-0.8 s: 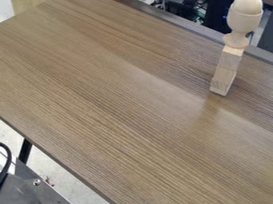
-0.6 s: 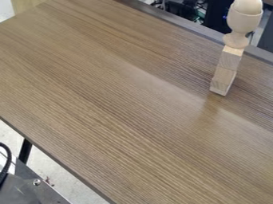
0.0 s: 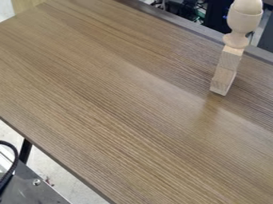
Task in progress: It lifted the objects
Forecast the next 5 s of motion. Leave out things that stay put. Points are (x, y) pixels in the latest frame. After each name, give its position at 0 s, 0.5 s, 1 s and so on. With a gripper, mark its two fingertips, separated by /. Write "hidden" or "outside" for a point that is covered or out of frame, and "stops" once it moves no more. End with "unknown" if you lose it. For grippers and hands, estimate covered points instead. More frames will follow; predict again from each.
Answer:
robot gripper: outside outside outside (226, 11)/(261, 20) (225, 16)/(262, 25) (224, 21)/(264, 29) (223, 26)/(265, 33) (222, 29)/(264, 37) (224, 11)/(265, 17) stops

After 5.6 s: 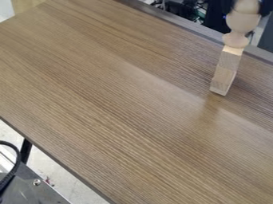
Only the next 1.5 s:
wooden egg cup with egg: (241, 21) (240, 21) (226, 7) (205, 0)

